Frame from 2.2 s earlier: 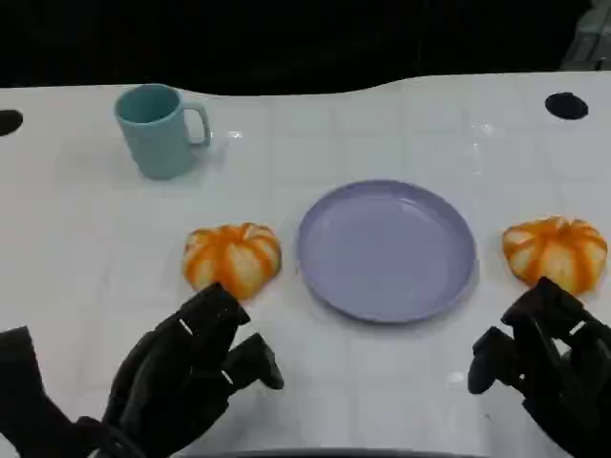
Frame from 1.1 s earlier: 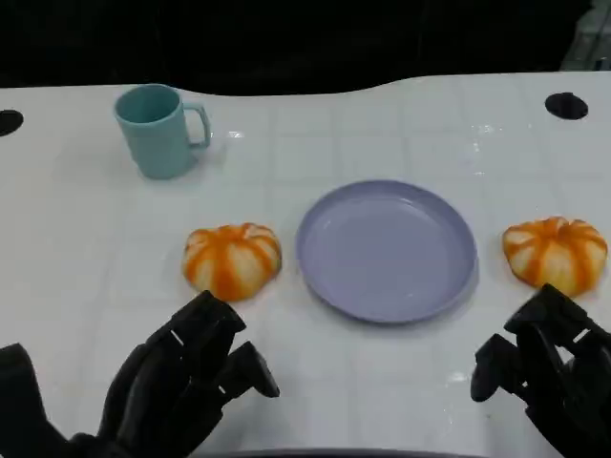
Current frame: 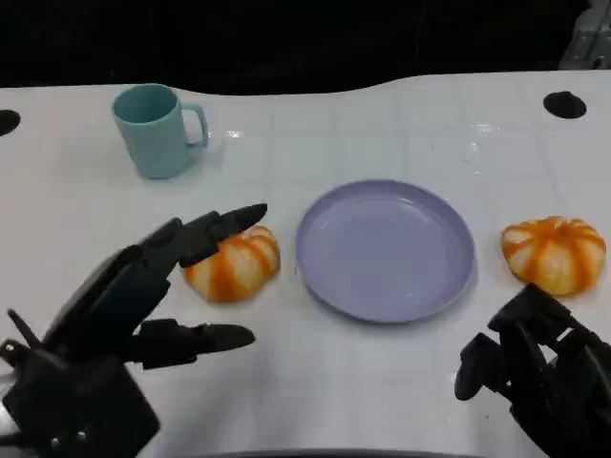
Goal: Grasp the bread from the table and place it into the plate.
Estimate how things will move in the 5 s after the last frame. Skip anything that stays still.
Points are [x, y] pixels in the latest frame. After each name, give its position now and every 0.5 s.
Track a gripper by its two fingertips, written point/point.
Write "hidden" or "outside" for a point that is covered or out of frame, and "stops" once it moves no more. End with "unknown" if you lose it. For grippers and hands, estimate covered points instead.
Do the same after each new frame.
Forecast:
orange striped bread roll: [231, 261] [231, 261] [231, 261] [231, 261] [232, 260] [234, 258] [237, 257] [237, 246] [235, 210] [255, 161] [310, 156]
left gripper: [252, 337]/[265, 208] [225, 314]/[267, 185] [218, 298]/[268, 192] [218, 291]/[263, 206] [222, 287]/[255, 217] [225, 285]/[254, 221] [226, 283]/[259, 224] [225, 274]/[259, 222] [226, 244]/[251, 193] [248, 199]/[269, 144] [297, 192]/[325, 137]

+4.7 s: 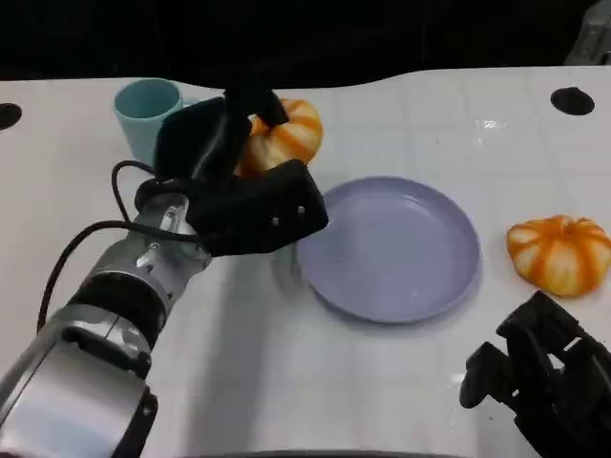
orange striped bread roll: [269, 140] [337, 166] [389, 196] [401, 232] [409, 240] [392, 256] [390, 257] stops
left gripper: [262, 179]/[284, 122] [320, 201]/[352, 147] [366, 227]/[405, 177] [375, 260]/[415, 214] [382, 267]/[427, 211] [358, 277]/[412, 193] [352, 246]/[386, 172] [346, 215]/[359, 152] [334, 208]/[327, 152] [299, 296]/[273, 232] [276, 364]/[238, 295]

